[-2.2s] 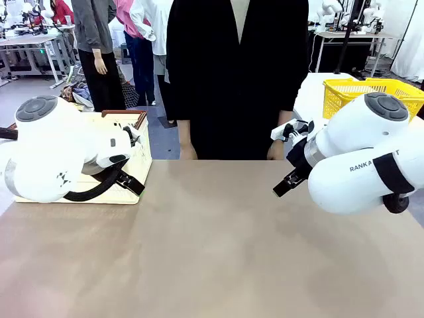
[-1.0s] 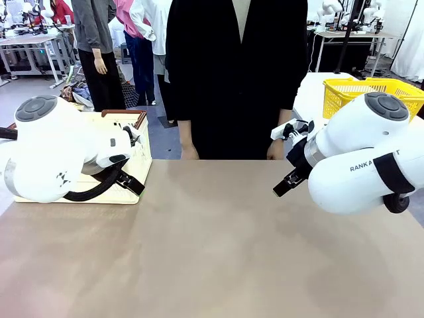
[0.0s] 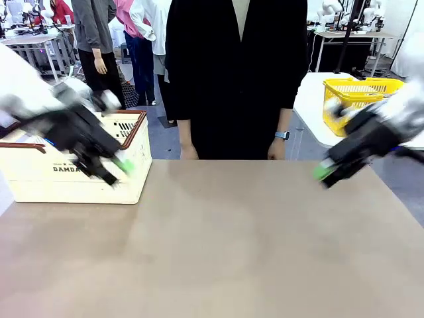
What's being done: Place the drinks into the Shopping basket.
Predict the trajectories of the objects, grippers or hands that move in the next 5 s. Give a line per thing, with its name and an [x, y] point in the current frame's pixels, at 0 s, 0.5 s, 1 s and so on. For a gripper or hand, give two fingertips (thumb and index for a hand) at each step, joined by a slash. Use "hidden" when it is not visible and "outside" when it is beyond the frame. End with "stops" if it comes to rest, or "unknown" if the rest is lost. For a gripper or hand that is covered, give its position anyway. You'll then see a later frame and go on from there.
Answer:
blue Pocari Sweat can: [369, 110] [369, 110] [369, 110] [369, 110] [373, 84] [300, 106] [230, 148] [197, 175] stops
hand on the left: [198, 166]/[193, 175] [199, 166]/[194, 176] [203, 168]/[198, 177] [206, 167]/[201, 177] [222, 159]/[219, 167] [242, 138]/[245, 147] [234, 146]/[232, 156] [209, 178]/[194, 185] [193, 168]/[185, 176] outside outside
hand on the right: [269, 160]/[274, 168] [277, 153]/[280, 160] [335, 111]/[344, 112] [368, 91]/[379, 89] [368, 74]/[381, 65] [295, 94]/[311, 98] [257, 133]/[269, 143] [277, 159]/[281, 161] [262, 159]/[266, 164] [268, 149]/[274, 152] [289, 130]/[297, 130]
robot's left gripper: [135, 183]/[120, 192] outside outside outside outside outside outside outside outside outside [77, 128]/[52, 148]
robot's right gripper: [316, 193]/[304, 185] outside outside outside stops

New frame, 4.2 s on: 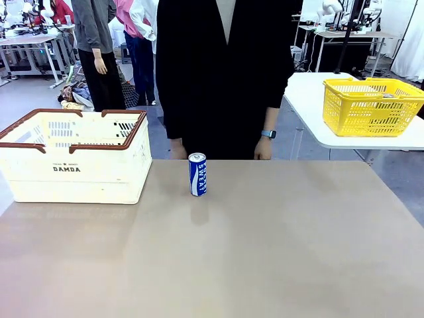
green and white can: hidden hidden hidden hidden hidden [365, 78] [353, 106] [332, 153] [318, 191] [326, 197] [335, 203]
hand on the left: [187, 164]/[182, 172] outside outside outside outside [237, 142]/[238, 149] [257, 150]/[260, 161] [290, 165]/[297, 180] [306, 175]/[313, 194] [250, 169]/[251, 183] [195, 164]/[188, 172]
hand on the right: [256, 160]/[260, 166] [276, 141]/[284, 143] [297, 123]/[307, 121] [318, 105]/[330, 98] [368, 99]/[379, 97] [364, 78]/[378, 71] [339, 88]/[350, 82] [307, 120]/[314, 121] [280, 147]/[284, 153] [273, 153]/[277, 159] [266, 160]/[270, 164]
robot's left gripper: outside outside [142, 167]/[112, 173] [162, 189]/[132, 187] [180, 172]/[147, 177] [199, 149]/[168, 155] [208, 150]/[178, 155] [211, 152]/[184, 158] [170, 103]/[138, 121] outside outside

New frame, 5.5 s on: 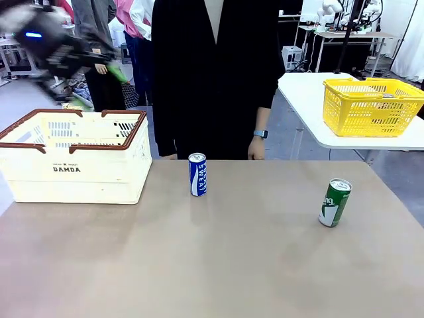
blue Pocari Sweat can: [197, 175] [197, 175] [197, 175] [197, 175] [197, 175] [197, 175] [194, 162] [190, 150] [152, 95] [103, 82] [74, 119]
blue Pocari Sweat can: [384, 112] [384, 112] [384, 112] [384, 112] [384, 112] [384, 112] [381, 111] [379, 110] [380, 76] [328, 93] [249, 146]
hand on the left: [178, 167]/[172, 176] [178, 170]/[173, 179] outside outside outside outside outside outside outside outside [241, 140]/[244, 154]
hand on the right: [250, 160]/[255, 165] [253, 160]/[258, 163] [252, 160]/[258, 164] [258, 159]/[262, 160] [319, 122]/[326, 122] [381, 85]/[389, 83] [378, 89]/[387, 87] [375, 94]/[384, 92] [380, 63]/[386, 57] [327, 83]/[334, 80] [245, 138]/[257, 146]
robot's left gripper: [126, 81]/[93, 108] [207, 123]/[178, 134] [203, 147]/[177, 156] [209, 156]/[183, 164] [210, 164]/[183, 171] [211, 162]/[185, 168] [206, 167]/[190, 171] [204, 163]/[188, 166] [168, 84]/[148, 86] [82, 53]/[63, 58] [82, 114]/[64, 119]

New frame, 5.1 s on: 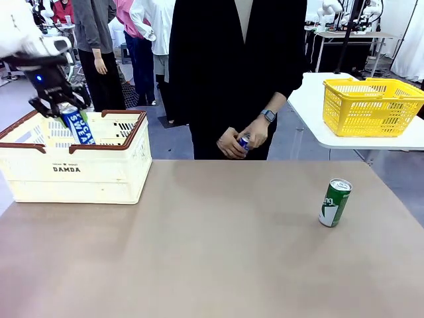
blue Pocari Sweat can: [78, 128] [91, 152] [97, 159] [98, 163] [98, 168] stops
blue Pocari Sweat can: [242, 148] [217, 158] [185, 162] [189, 163] [192, 163] hidden hidden hidden hidden hidden [203, 160]
hand on the left: [241, 137]/[246, 152] [219, 156]/[213, 164] [189, 158]/[183, 167] [192, 158]/[186, 168] [195, 158]/[189, 168] [196, 158]/[190, 168] [197, 158]/[191, 168] [197, 158]/[191, 168] [200, 157]/[193, 167] [203, 156]/[196, 166] [207, 154]/[199, 165]
hand on the right: [238, 138]/[250, 148] [249, 158]/[258, 163] [274, 160]/[279, 165] [270, 159]/[275, 165] [265, 159]/[271, 164] [265, 159]/[270, 165] [266, 159]/[271, 165] [268, 160]/[273, 165] [271, 160]/[276, 166] [275, 160]/[280, 166] [279, 160]/[284, 166]
robot's left gripper: [86, 121]/[68, 126] [99, 144]/[83, 148] [102, 154]/[86, 158] [105, 140]/[79, 147] [109, 82]/[85, 105] [53, 96]/[48, 135] outside/[0, 159] [8, 118]/[11, 159] stops

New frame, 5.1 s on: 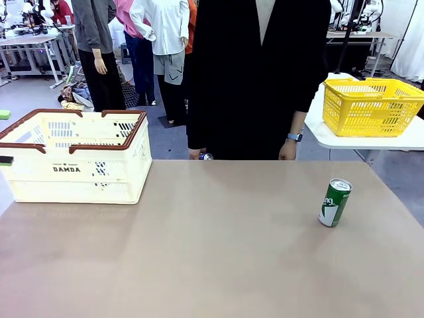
blue Pocari Sweat can: [203, 160] [215, 144] [233, 164] [258, 225] [275, 261] [277, 264] stops
hand on the left: [207, 154]/[200, 164] [218, 135]/[218, 150] [235, 152]/[239, 173] [264, 211]/[266, 237] [276, 246]/[267, 275] [240, 208]/[229, 228] [201, 157]/[196, 160] outside outside outside outside
hand on the right: [280, 160]/[285, 166] [278, 162]/[283, 169] [275, 162]/[280, 168] [272, 160]/[276, 164] [271, 158]/[275, 161] [270, 159]/[274, 164] [268, 160]/[272, 168] [265, 160]/[270, 168] [267, 160]/[271, 168] [268, 160]/[273, 165] [274, 154]/[274, 159]
robot's right gripper: outside [374, 167]/[352, 163] [375, 168]/[355, 165] [384, 166]/[361, 155] outside outside [372, 176]/[348, 167] [368, 189]/[339, 192] [364, 187]/[333, 187] [351, 193]/[321, 193] [348, 200]/[320, 200]

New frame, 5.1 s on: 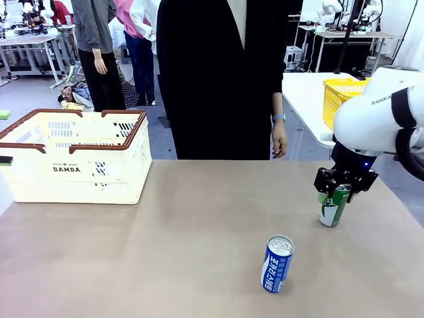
green and white can: [335, 203] [335, 201] [344, 182] [341, 163] [268, 160] [180, 201] [179, 219] stops
green and white can: hidden hidden hidden hidden hidden hidden [280, 152] [263, 149] [243, 148] [228, 157] [226, 160]
hand on the left: outside outside outside outside outside outside outside outside [242, 139]/[246, 156] [227, 148]/[225, 161] [225, 154]/[221, 165]
hand on the right: [275, 153]/[274, 158] [335, 91]/[346, 85] [362, 93]/[373, 91] [369, 100]/[380, 99] [358, 95]/[370, 93] outside [274, 149]/[278, 157] [257, 144]/[261, 153] [245, 142]/[250, 153] [266, 158]/[272, 166] [280, 159]/[284, 166]
robot's right gripper: [346, 201]/[321, 200] [344, 200]/[326, 200] [363, 160]/[343, 156] [362, 165]/[342, 161] [266, 148]/[248, 152] [188, 192]/[172, 205] [186, 212]/[172, 225] [186, 189]/[160, 206] [283, 126]/[255, 126] outside outside

